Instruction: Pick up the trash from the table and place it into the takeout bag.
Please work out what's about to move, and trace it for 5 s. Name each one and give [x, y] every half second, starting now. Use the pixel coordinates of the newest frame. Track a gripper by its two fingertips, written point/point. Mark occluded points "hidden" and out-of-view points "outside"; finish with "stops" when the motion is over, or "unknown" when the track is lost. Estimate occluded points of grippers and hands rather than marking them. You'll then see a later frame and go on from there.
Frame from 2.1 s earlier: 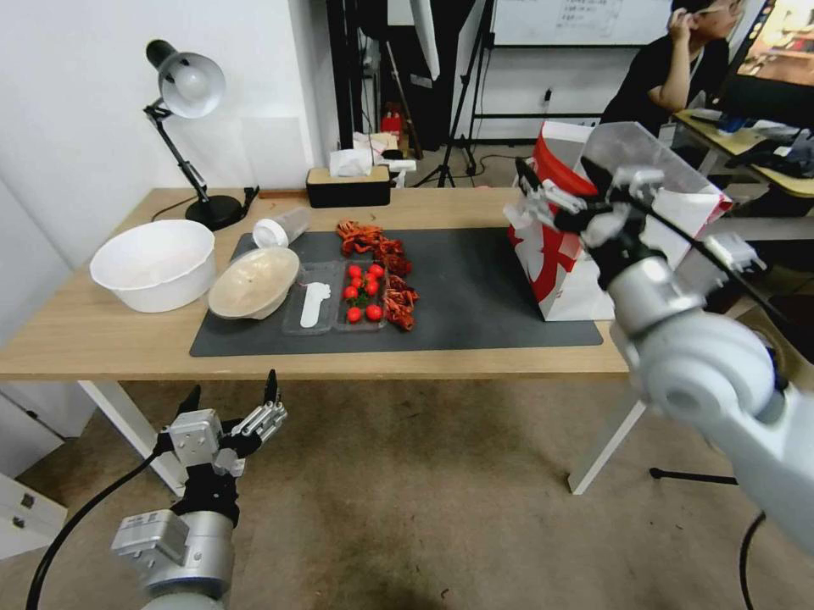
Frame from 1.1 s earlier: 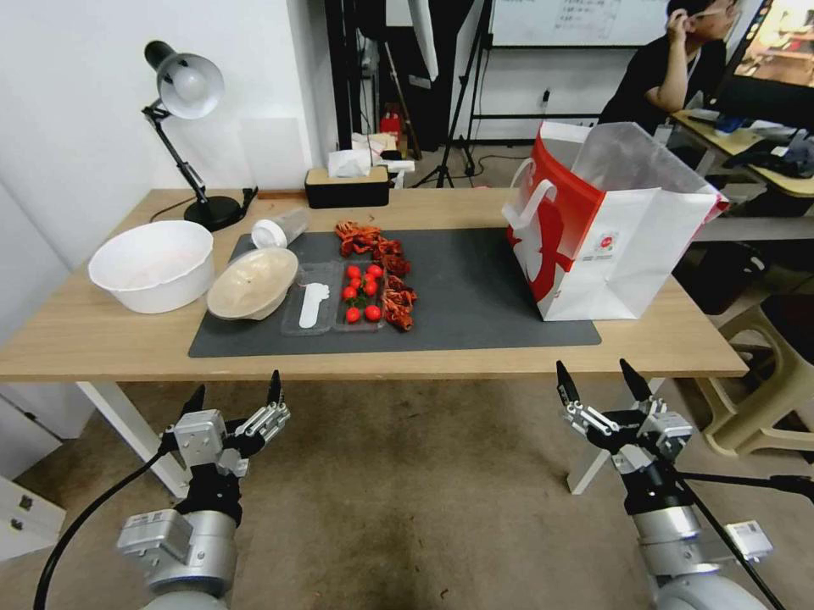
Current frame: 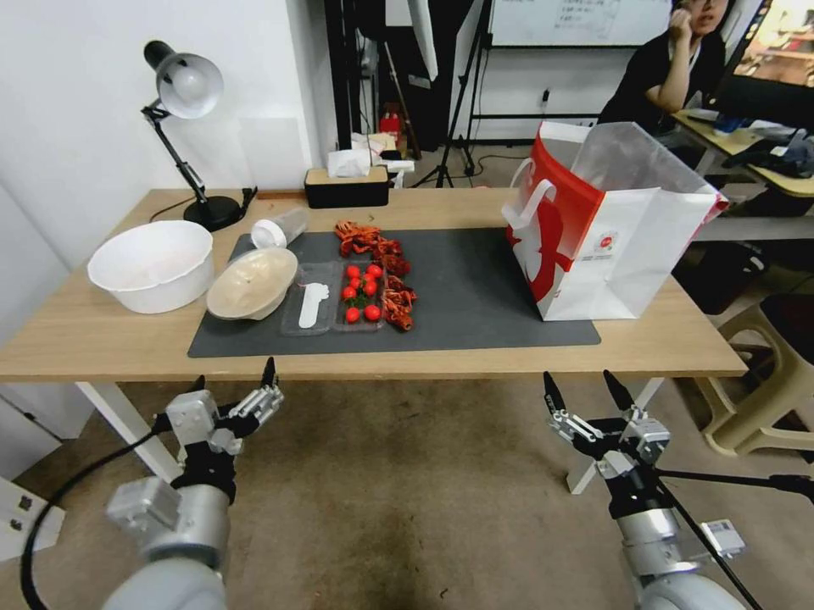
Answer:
beige paper bowl: [253, 283] [253, 283] [255, 283] [256, 282] [258, 281] [303, 202] [347, 123] [468, 110] [579, 118] [609, 150] hidden
robot's left gripper: [206, 378]/[273, 361] [192, 336]/[235, 301] [220, 323]/[248, 280] [230, 320]/[251, 285] [245, 314]/[253, 302] [251, 288]/[251, 288] [290, 163]/[290, 163] [411, 132]/[411, 132] [542, 137]/[543, 137] [566, 121]/[568, 123] [542, 105]/[571, 133]
robot's right gripper: [609, 370]/[551, 372] [585, 361]/[529, 364] [592, 367]/[535, 370] [592, 370]/[534, 372] [595, 368]/[537, 372] [596, 370]/[537, 373] [603, 375]/[542, 378] [621, 381]/[556, 383] [631, 389]/[562, 390] [640, 389]/[568, 390] [632, 389]/[562, 391]

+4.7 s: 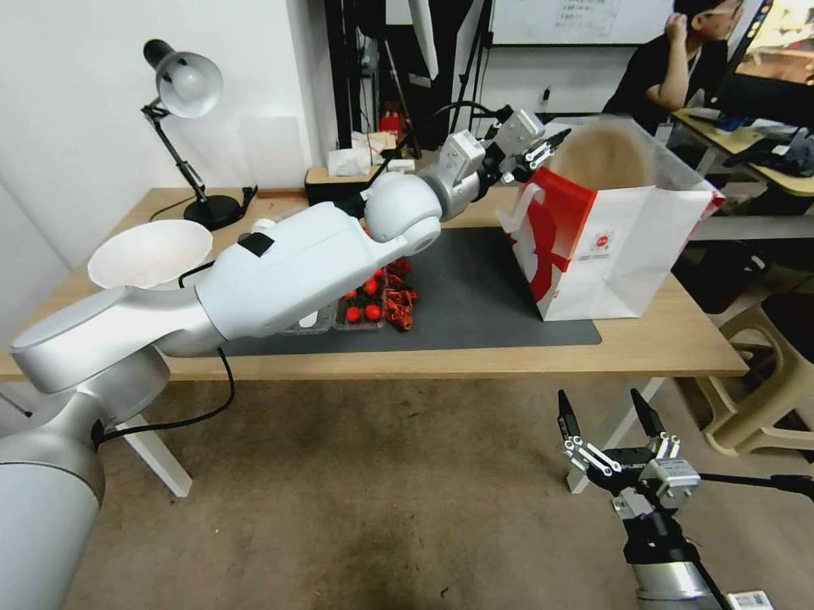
robot's left gripper: [557, 116]/[569, 129] [511, 115]/[553, 149] [391, 168]/[443, 198] [288, 256]/[345, 277] [217, 317]/[285, 321] [202, 354]/[271, 351] [217, 286]/[280, 293] [236, 206]/[291, 217] [262, 184]/[311, 197] [250, 204]/[294, 216] [246, 212]/[288, 222]
robot's right gripper: [635, 389]/[565, 390] [629, 390]/[560, 391] [627, 389]/[557, 390] [620, 386]/[550, 390] [611, 387]/[540, 393] [614, 387]/[542, 393] [605, 391]/[535, 398] [618, 398]/[546, 401] [631, 403]/[556, 403] [635, 407]/[561, 406] [634, 409]/[560, 408]

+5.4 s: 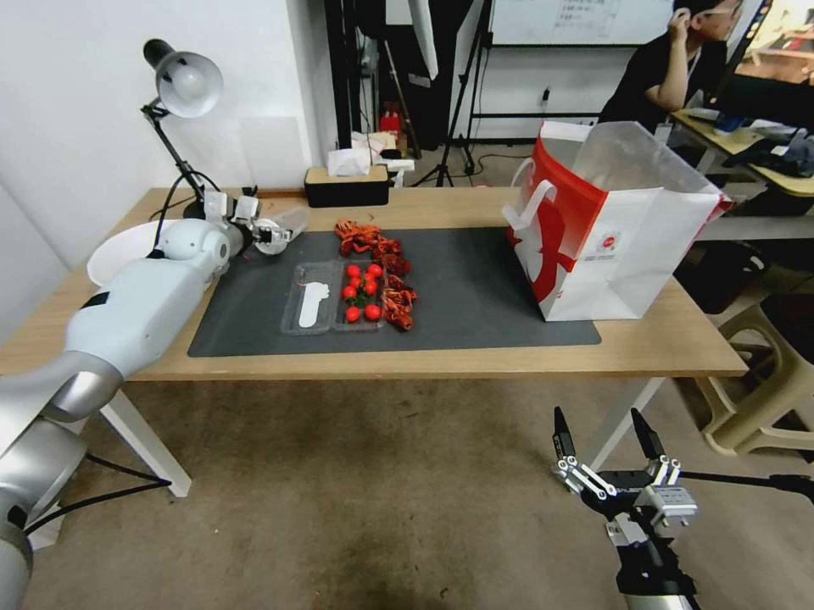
clear plastic cup with white lid: [281, 230] [282, 230] [284, 230] [333, 181] [468, 130] [585, 125] [607, 116] hidden hidden hidden hidden
robot's left gripper: [249, 224]/[291, 229] [253, 231]/[293, 234] [261, 238]/[292, 238] [275, 217]/[306, 217] [420, 129]/[460, 136] [552, 130]/[598, 151] [552, 110]/[595, 145] [551, 110]/[600, 150] [435, 160]/[490, 184] [302, 248]/[361, 264] [222, 312]/[286, 317]
robot's right gripper: [635, 408]/[561, 407] [637, 408]/[562, 407] [637, 408]/[562, 407] [637, 406]/[562, 405] [639, 406]/[563, 405] [643, 407]/[566, 405] [649, 406]/[572, 403] [652, 404]/[575, 402] [641, 403]/[566, 402] stops

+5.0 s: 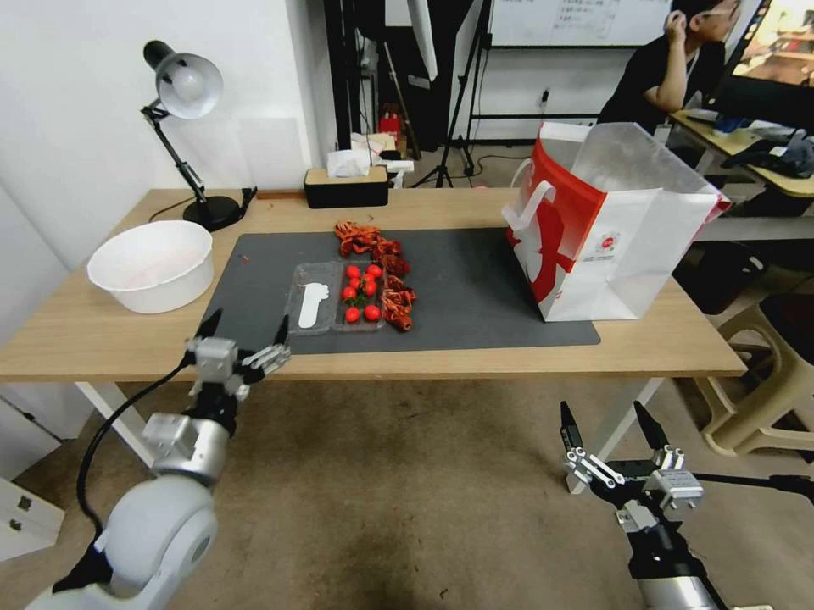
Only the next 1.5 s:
robot's left gripper: [222, 312]/[286, 317] [215, 356]/[279, 355] [209, 373]/[273, 369] [203, 371]/[268, 368]

